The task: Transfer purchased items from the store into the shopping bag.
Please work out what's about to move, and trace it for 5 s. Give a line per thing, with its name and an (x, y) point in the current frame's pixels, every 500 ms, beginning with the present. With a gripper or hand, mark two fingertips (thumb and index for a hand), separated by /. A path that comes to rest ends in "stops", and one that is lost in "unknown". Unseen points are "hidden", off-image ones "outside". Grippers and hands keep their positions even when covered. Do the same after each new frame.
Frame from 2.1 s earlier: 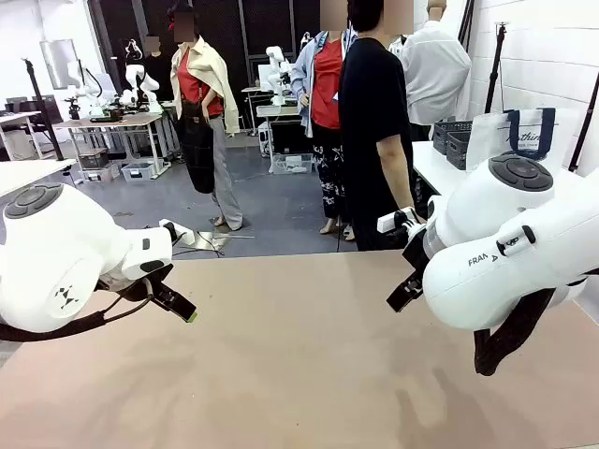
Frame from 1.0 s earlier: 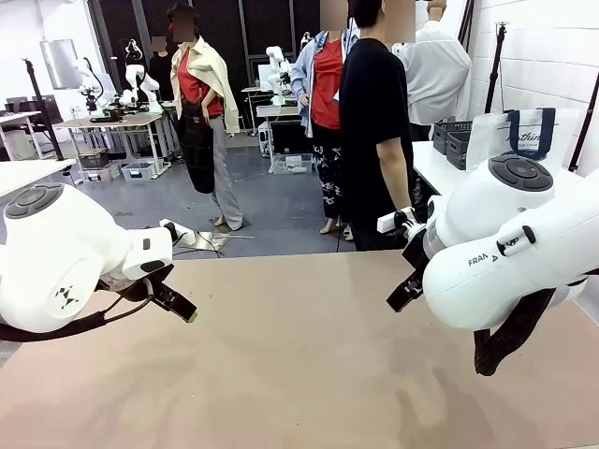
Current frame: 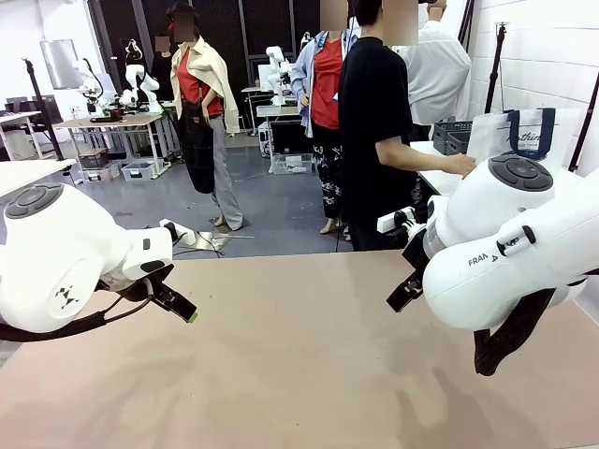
translucent shopping bag with blue handles: (519, 154) (507, 156) (495, 157) (478, 155) (412, 183) (324, 221) (312, 257) (306, 280) stops
hand on the left: (472, 160)/(476, 166) (458, 155)/(464, 165) (444, 151)/(451, 163) (426, 148)/(433, 159) (371, 166)/(377, 179) (299, 191)/(301, 210) (291, 224)/(290, 245) (286, 243)/(286, 263) (314, 224)/(310, 239) (341, 205)/(334, 216) (362, 213)/(358, 224)
hand on the right: outside outside (432, 179)/(440, 188) (423, 159)/(432, 173) outside (357, 227)/(358, 249) (347, 262)/(349, 283) (343, 283)/(347, 302) (372, 256)/(376, 272) (400, 229)/(405, 243) outside
robot's left gripper: (192, 319)/(163, 301) (192, 319)/(163, 301) (192, 319)/(163, 301) (192, 319)/(163, 301) (192, 319)/(163, 301) (192, 319)/(163, 301) (192, 319)/(163, 301) (192, 319)/(163, 301) (192, 319)/(163, 301) (194, 318)/(165, 300) (208, 294)/(177, 282)
robot's right gripper: (425, 284)/(394, 306) (425, 284)/(394, 306) (425, 284)/(394, 306) (425, 284)/(394, 306) (425, 284)/(394, 306) (425, 284)/(394, 306) (425, 284)/(394, 306) (425, 284)/(394, 306) (425, 284)/(394, 306) (421, 286)/(390, 308) (413, 266)/(380, 284)

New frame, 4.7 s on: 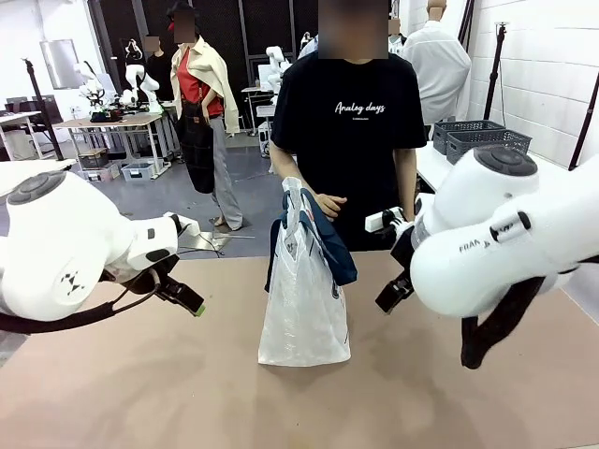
gray plastic basket: (488, 149) hidden hidden (488, 149) (488, 149) (488, 149) (488, 151) (488, 153) (479, 172) (463, 201) (452, 229)
brown notebook: hidden hidden hidden (487, 153) (487, 153) (487, 154) (486, 158) (485, 162) (475, 181) (459, 210) (447, 238)
hand on the left: (346, 199)/(340, 210) (373, 222)/(370, 234) (400, 214)/(396, 229) (424, 202)/(419, 219) (441, 174)/(436, 188) (463, 157)/(459, 169) (462, 157)/(463, 168) (461, 157)/(468, 168) (443, 165)/(450, 180) (414, 178)/(418, 200) (392, 192)/(393, 220)
hand on the right: (405, 224)/(411, 237) outside outside outside (455, 134)/(456, 147) (457, 138)/(461, 144) (453, 138)/(458, 147) (449, 139)/(456, 149) (440, 149)/(448, 161) (427, 166)/(437, 180) (418, 183)/(430, 199)
robot's left gripper: (200, 312)/(170, 297) (216, 273)/(183, 263) (233, 229)/(200, 221) (239, 222)/(207, 214) (269, 204)/(235, 203) (286, 197)/(251, 201) (288, 198)/(253, 202) (293, 204)/(257, 208) (286, 216)/(250, 222) (286, 194)/(249, 201) (295, 201)/(257, 208)
robot's right gripper: (413, 286)/(382, 308) (417, 242)/(383, 257) (394, 194)/(360, 205) (386, 186)/(352, 196) (353, 187)/(313, 188) (336, 190)/(297, 186) (333, 199)/(293, 194) (339, 203)/(300, 197) (341, 208)/(302, 203) stops

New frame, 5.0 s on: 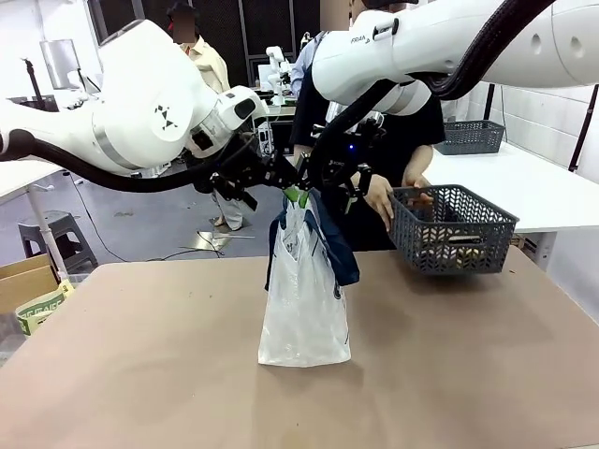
translucent shopping bag with blue handles: (306, 282) (305, 282) (304, 280) (303, 277) (302, 273) (302, 268) (304, 265) (307, 266) (310, 268) (313, 270) (316, 272)
gray plastic basket: (452, 229) (473, 270) (488, 289) stops
brown notebook: (447, 238) (457, 272) (471, 290) (471, 290) (455, 254) (435, 210) (415, 182) (396, 178) (377, 175) stops
yellow and black tool: (468, 254) (474, 295) (499, 321) (499, 321) (499, 321) (499, 321) (499, 321) (499, 321) (499, 321) (499, 306) (497, 256)
white marker with blue cap: hidden hidden hidden hidden hidden hidden (484, 306) (482, 307) (480, 309) (472, 300) (467, 296)
stubby red screwdriver: hidden hidden hidden hidden hidden hidden (476, 295) hidden hidden hidden (461, 278)
clear tape roll with red label: hidden (459, 301) (480, 328) stops
hand on the left: (392, 192)/(393, 220) (409, 218)/(405, 249) (418, 235)/(416, 266) (415, 224)/(410, 259) (404, 204)/(402, 232) (391, 182)/(394, 200) (381, 168)/(386, 180) (375, 166)/(379, 179) (369, 164)/(372, 179) (367, 164)/(370, 179) (364, 166)/(361, 181)
hand on the right: (418, 183)/(430, 199) (440, 210)/(453, 228) (452, 222)/(463, 241) (451, 187)/(463, 205) (445, 169)/(455, 184) (436, 155)/(446, 167) (438, 172)/(450, 183) (454, 238)/(475, 249) (470, 303)/(501, 315) (474, 298)/(504, 306) (480, 261)/(505, 277)
robot's left gripper: (295, 201)/(257, 208) (292, 215)/(255, 223) (289, 219)/(261, 224) (279, 224)/(268, 225) (263, 226)/(263, 226) (246, 224)/(246, 224) (245, 222)/(245, 222) (243, 227)/(242, 227) (240, 229)/(240, 229) (238, 236)/(238, 236) (244, 235)/(243, 235)
robot's right gripper: (343, 212)/(303, 205) (342, 212)/(302, 206) (337, 214)/(304, 209) (324, 221)/(312, 219) (333, 222)/(333, 222) (357, 221)/(356, 221) (361, 220)/(360, 220) (371, 217)/(371, 217) (385, 222)/(385, 222) stops

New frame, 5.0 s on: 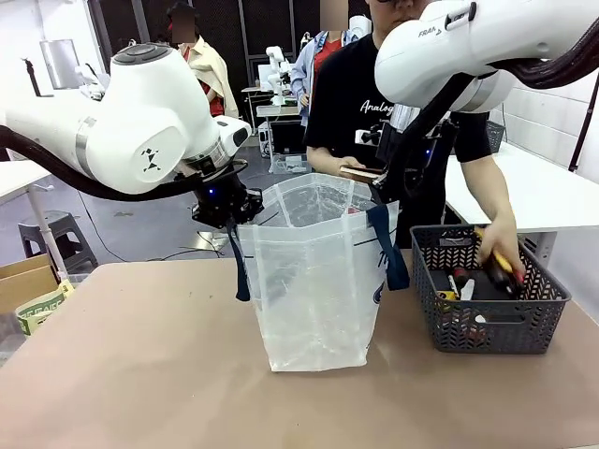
brown notebook: (373, 174) (373, 168) (334, 167) (306, 176) (318, 225) (319, 284) (320, 319) stops
yellow and black tool: (497, 256) (470, 182) (453, 187) (440, 190) (443, 188) hidden hidden (314, 194) (318, 243) (323, 292) (328, 341)
hand on the left: (364, 166)/(361, 181) (364, 148)/(352, 170) (319, 133)/(321, 143) (282, 138)/(296, 137) (283, 204)/(294, 196) (293, 178)/(289, 187) (292, 161)/(281, 179) (274, 155)/(271, 172) (337, 200)/(331, 215) (399, 245)/(391, 258) (461, 290)/(451, 300)
hand on the right: (480, 261)/(505, 277) (457, 190)/(473, 192) (443, 192)/(457, 191) (432, 194)/(445, 191) (433, 194)/(447, 191) outside outside (301, 191)/(323, 210) (357, 222)/(376, 239) (412, 254)/(430, 268) (467, 285)/(483, 297)

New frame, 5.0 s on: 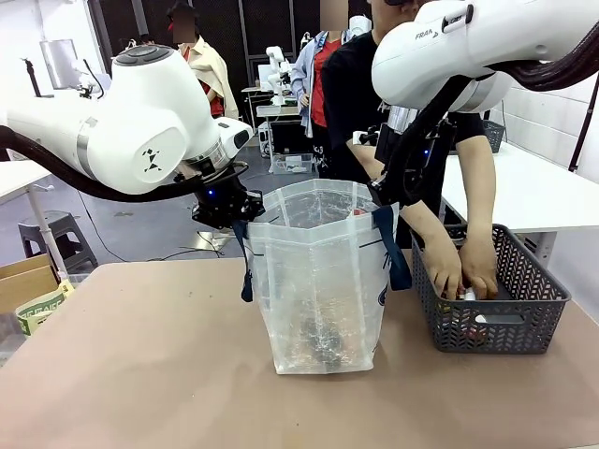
yellow utility knife: (447, 299) (450, 286) (452, 273) (454, 258) hidden hidden hidden (315, 147) (308, 236) (305, 310) (305, 330)
white marker with blue cap: (470, 297) (483, 293) (496, 288) (491, 284) (510, 255) (521, 220) (495, 197) hidden hidden (367, 152) (329, 164)
white marker with black cap: hidden hidden hidden (482, 282) (499, 254) (503, 218) (486, 194) hidden hidden hidden (306, 172)
clear tape roll with red label: (477, 327) (489, 327) (501, 327) (512, 326) stops
hand on the left: (461, 290)/(451, 300) (462, 281)/(453, 291) (463, 271)/(455, 282) (465, 260)/(462, 270) (484, 283)/(477, 297) (492, 280)/(482, 297) (410, 191)/(407, 205) (341, 143)/(328, 168) (321, 223)/(305, 241) (325, 211)/(306, 226) (298, 157)/(287, 174)
hand on the right: (467, 285)/(483, 297) (471, 278)/(486, 290) (476, 271)/(489, 282) (474, 276)/(490, 282) (478, 247)/(494, 261) (503, 214)/(512, 227) (480, 190)/(492, 202) outside outside (361, 150)/(369, 163) (321, 160)/(334, 177)

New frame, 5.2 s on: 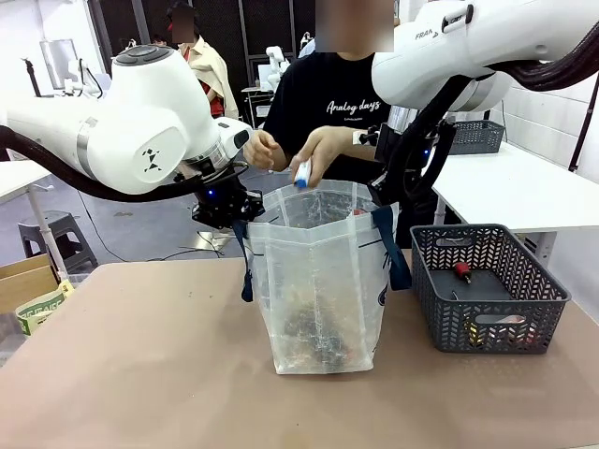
white marker with blue cap: (303, 173) (296, 336) stops
white marker with black cap: (306, 172) (312, 344) stops
stubby red screwdriver: (463, 272) (463, 272) (463, 272) hidden hidden hidden hidden (430, 193) (313, 175) (323, 349) (323, 349)
clear tape roll with red label: (512, 326) (512, 326) (512, 326) (512, 326) (513, 326) (514, 312) (514, 275) hidden (288, 154) (302, 218) (293, 332)
slim yellow-handled tool: (468, 321) (468, 321) (468, 321) (468, 321) (475, 321) (486, 303) (490, 260) (355, 162) (285, 131) (307, 195) (304, 349)
hand on the left: (277, 146)/(271, 163) (318, 190)/(313, 205) (392, 211)/(391, 225) (459, 281)/(450, 296) (486, 310)/(475, 320) (499, 299)/(488, 309) (489, 261)/(483, 278) (360, 162)/(353, 175) (291, 128)/(279, 146) (312, 187)/(298, 204) (325, 211)/(291, 226)
hand on the right: (294, 167)/(311, 186) (345, 129)/(344, 147) (459, 257)/(482, 268) (494, 281)/(512, 293) (506, 294)/(522, 301) (501, 294)/(520, 300) (482, 291)/(510, 298) (423, 188)/(429, 205) (307, 157)/(312, 178) (320, 146)/(332, 157) (362, 154)/(364, 166)

